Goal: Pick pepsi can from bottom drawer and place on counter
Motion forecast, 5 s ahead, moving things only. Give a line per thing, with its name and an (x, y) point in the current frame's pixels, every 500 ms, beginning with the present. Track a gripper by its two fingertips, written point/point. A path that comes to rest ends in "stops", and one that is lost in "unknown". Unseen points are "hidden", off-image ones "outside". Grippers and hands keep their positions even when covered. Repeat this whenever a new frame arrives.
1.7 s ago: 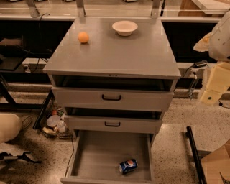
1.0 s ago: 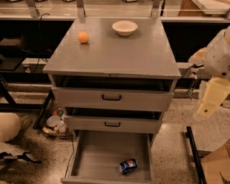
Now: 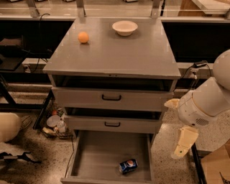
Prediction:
robot gripper with yellow fingers: (165, 105)/(174, 157) (162, 112)/(171, 160) (160, 119)/(168, 163) (155, 125)/(161, 166) (152, 129)/(157, 168) (148, 134)/(153, 171) (143, 140)/(148, 173) (140, 143)/(145, 175) (138, 145)/(142, 177) (135, 146)/(139, 176) (133, 147)/(136, 176)

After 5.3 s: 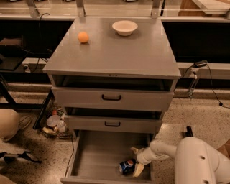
blue pepsi can: (128, 166) (128, 166) (127, 166) (129, 163) (130, 160) (132, 158) (133, 155) (137, 148) (140, 144) (146, 136) (152, 126)
robot gripper with yellow fingers: (131, 149)/(134, 176) (128, 153)/(130, 174) (125, 158)/(126, 171) (128, 156)/(128, 169) (130, 153)/(131, 167) (131, 150)/(133, 165) (132, 147)/(135, 163) (135, 140)/(139, 156) (138, 135)/(141, 152) (144, 128)/(147, 144) (150, 117)/(154, 135)

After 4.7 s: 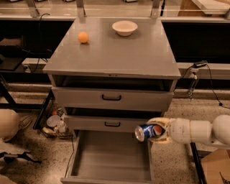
blue pepsi can: (149, 132) (154, 123) (159, 108) (164, 88) (165, 81) (165, 76) (162, 70) (159, 62) (160, 55) (157, 50) (152, 47)
robot gripper with yellow fingers: (147, 123)/(151, 140) (152, 114)/(155, 132) (156, 99)/(160, 118) (162, 79)/(163, 99) (164, 71)/(164, 91) (164, 66)/(163, 86) (161, 60)/(162, 79) (158, 52)/(161, 71) (159, 46)/(162, 64) (156, 41)/(158, 59) (151, 37)/(153, 55)

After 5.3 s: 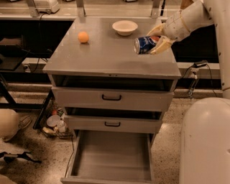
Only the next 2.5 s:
blue pepsi can: (148, 45) (143, 47) (141, 50) (140, 54) stops
robot gripper with yellow fingers: (147, 35)/(150, 53) (142, 37)/(145, 55) (140, 35)/(145, 59) (139, 32)/(148, 65) (148, 29)/(155, 66) (158, 28)/(161, 65)

